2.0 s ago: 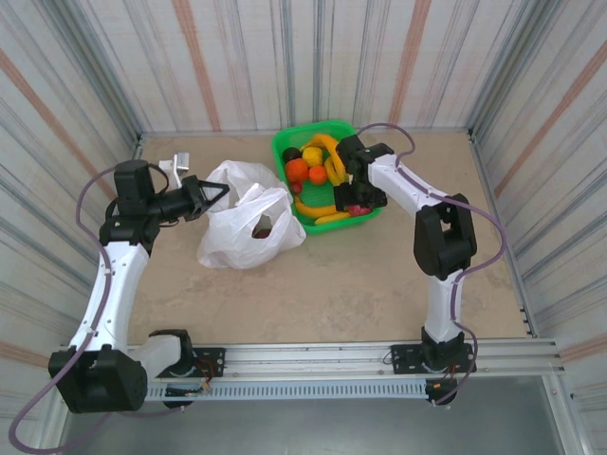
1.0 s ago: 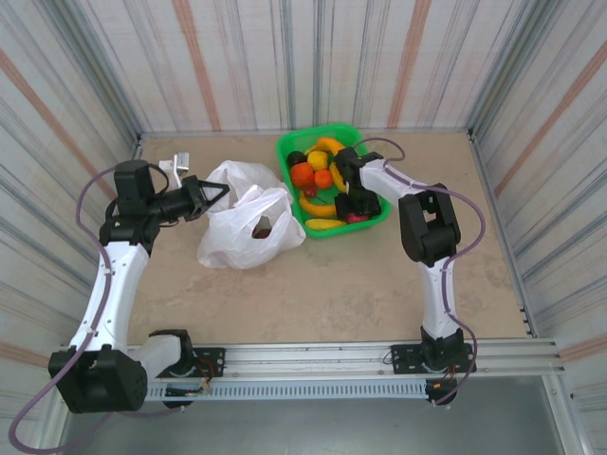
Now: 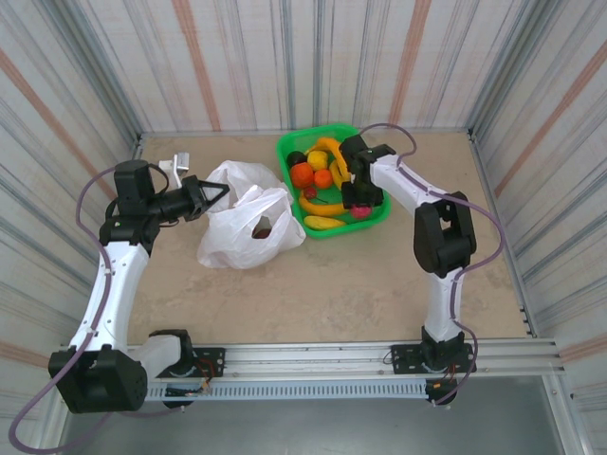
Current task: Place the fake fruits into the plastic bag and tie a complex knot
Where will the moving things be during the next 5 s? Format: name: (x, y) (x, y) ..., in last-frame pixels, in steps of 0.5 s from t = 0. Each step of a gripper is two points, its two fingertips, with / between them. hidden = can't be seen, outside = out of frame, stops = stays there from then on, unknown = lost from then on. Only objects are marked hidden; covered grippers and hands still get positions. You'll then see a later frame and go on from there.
pink dragon fruit: (360, 209) (349, 211) (338, 213) (311, 218) (279, 224) (248, 229) stops
robot's right gripper: (349, 207)/(367, 205) (349, 198)/(369, 196) (329, 205)/(349, 201) (285, 218)/(303, 213) (249, 234)/(264, 229) (228, 229)/(244, 224) (228, 220)/(245, 215) (227, 218)/(249, 213) (230, 217)/(252, 212) (251, 203)/(274, 199) (277, 194)/(302, 190)

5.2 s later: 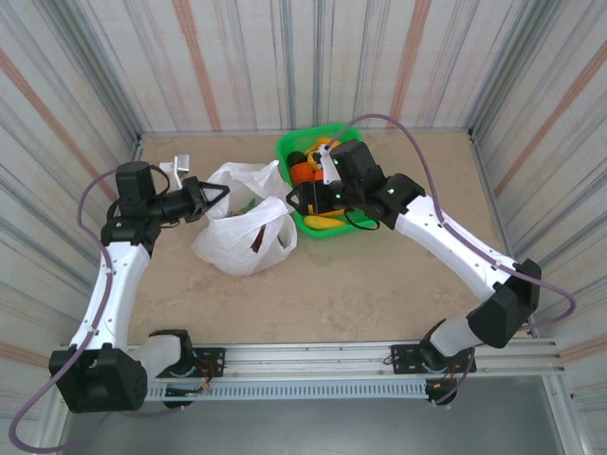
dark brown round fruit: hidden hidden (365, 198) (365, 198) (364, 201) (362, 203) (362, 197) (362, 188) (348, 191) (314, 204) (275, 214)
robot's right gripper: (289, 199)/(318, 194) (328, 190)/(360, 188) (342, 190)/(373, 186) (345, 199)/(374, 196) (345, 201)/(370, 198) (349, 201)/(369, 199) (353, 193)/(369, 191) (354, 185)/(371, 184) (342, 186)/(359, 187) (310, 205)/(326, 204) (258, 217)/(272, 214)

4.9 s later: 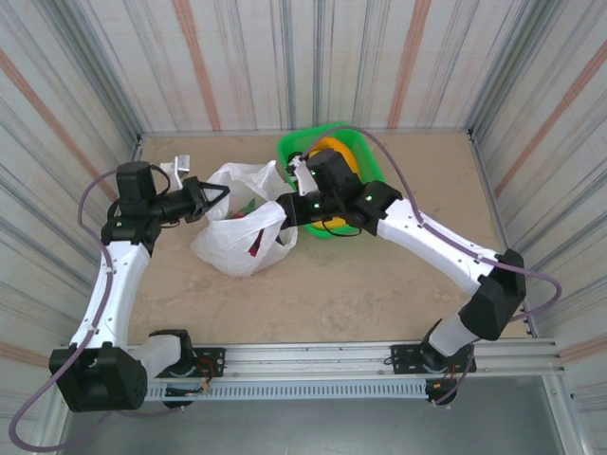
dark brown round fruit: (284, 213) (240, 215) (240, 215) hidden hidden hidden hidden hidden hidden hidden hidden
robot's right gripper: (268, 215)/(283, 212) (234, 217)/(249, 213) (232, 220)/(249, 216) (232, 220)/(251, 215) (237, 216)/(257, 212) (258, 214)/(279, 211) (298, 197)/(323, 196) (310, 183)/(338, 184) (321, 167)/(340, 187) (326, 162)/(338, 185) (326, 167)/(339, 189)

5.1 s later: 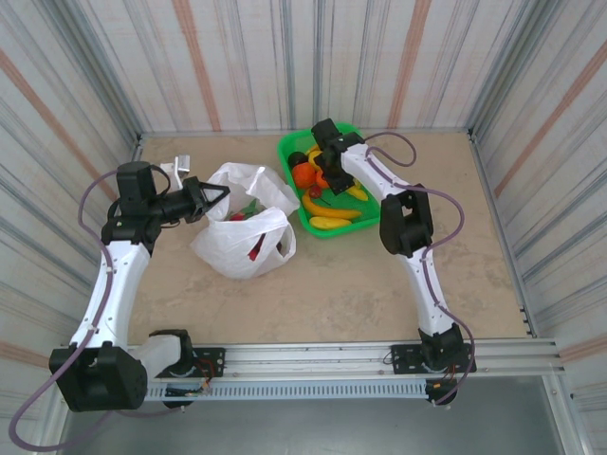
small orange: (325, 178) (325, 181) (324, 184) (323, 191) (322, 198) (322, 205) hidden hidden hidden hidden hidden
robot's right gripper: (326, 167)/(339, 189) (323, 171)/(336, 190) (325, 175)/(335, 189) (328, 172)/(339, 185) (332, 180)/(343, 195) (316, 194)/(329, 207) (267, 212)/(281, 222) (236, 214)/(252, 224) (231, 221)/(249, 232) (228, 217)/(252, 229) (233, 216)/(257, 227)

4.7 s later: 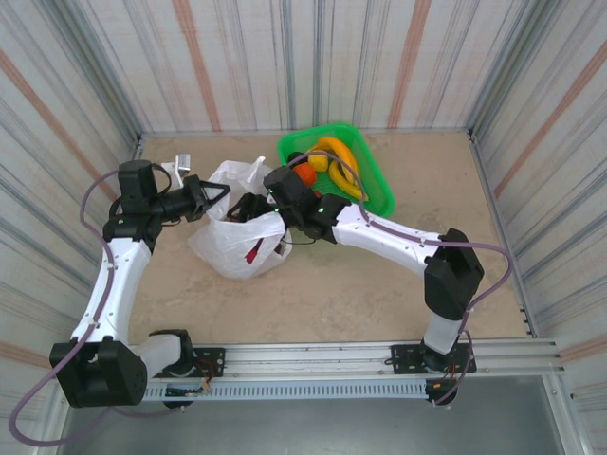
robot's right gripper: (230, 216)/(253, 228) (239, 212)/(264, 223) (266, 197)/(291, 207) (311, 186)/(334, 193) (319, 191)/(343, 193) (311, 185)/(330, 186) (309, 193)/(326, 194) (310, 195)/(324, 196) (311, 198)/(322, 198) (314, 191)/(324, 191) (313, 196)/(334, 193)

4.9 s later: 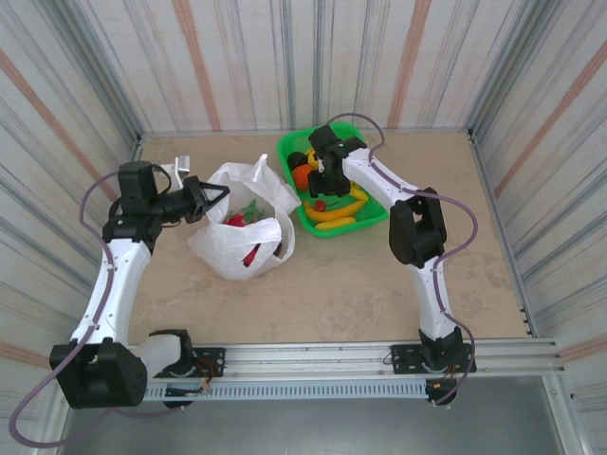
small red fruit: (320, 205) (318, 204) (319, 202) (323, 198) (327, 193) hidden hidden hidden hidden (317, 204) (278, 204)
robot's right gripper: (313, 195)/(333, 192) (309, 207)/(332, 204) (309, 206)/(327, 204) (318, 188)/(337, 187) (317, 187)/(334, 186) (317, 194)/(334, 193) (322, 197)/(333, 195) (330, 174)/(342, 173) (331, 191)/(343, 192) (312, 215)/(323, 216) (266, 215)/(276, 215)

